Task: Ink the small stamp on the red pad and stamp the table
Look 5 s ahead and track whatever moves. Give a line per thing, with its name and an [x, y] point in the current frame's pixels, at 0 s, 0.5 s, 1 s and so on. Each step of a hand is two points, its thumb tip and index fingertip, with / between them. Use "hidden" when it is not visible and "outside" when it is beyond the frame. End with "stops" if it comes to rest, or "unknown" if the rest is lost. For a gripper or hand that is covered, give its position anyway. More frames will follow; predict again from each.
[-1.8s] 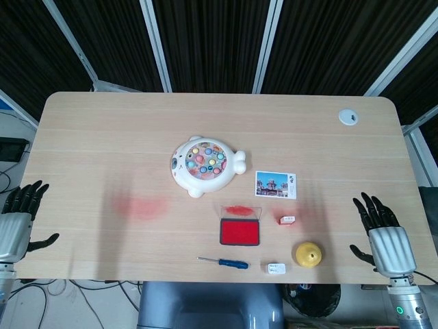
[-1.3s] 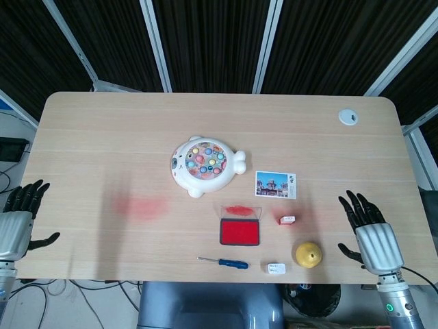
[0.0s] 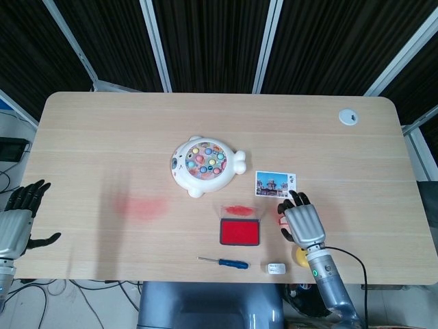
small white and red stamp: [287, 220] [287, 220] [287, 220] [287, 220] [287, 220] [287, 219] [283, 218] [265, 224] [242, 232] stops
right robot hand: [282, 229]/[279, 213] [282, 225]/[279, 214] [285, 225]/[283, 214] [286, 225]/[283, 214] [286, 225]/[285, 215] [285, 223]/[285, 215] [282, 221]/[282, 214] [264, 227]/[263, 220] [241, 236]/[239, 228] [237, 236]/[235, 228] [237, 236]/[235, 228]

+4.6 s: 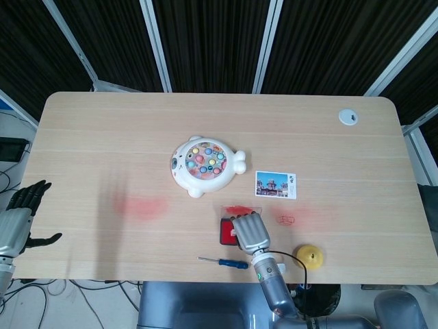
small white and red stamp: [239, 232] [239, 232] [236, 231] [234, 230] [233, 231] [233, 231] [244, 227] [273, 218] [287, 218] stops
right robot hand: [237, 236]/[235, 228] [237, 236]/[235, 228] [234, 235]/[233, 227] [232, 235]/[230, 226] [231, 235]/[229, 227] [231, 235]/[230, 227] [243, 231]/[241, 223] [271, 222]/[270, 215] [286, 222]/[285, 215] stops

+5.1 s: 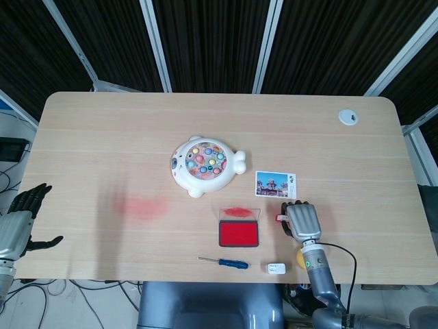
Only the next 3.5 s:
right robot hand: [284, 221]/[284, 215] [285, 223]/[284, 217] [285, 223]/[283, 216] [284, 224]/[283, 216] [284, 225]/[282, 212] [284, 228]/[279, 193] [283, 225]/[276, 182] [330, 236]/[328, 188]

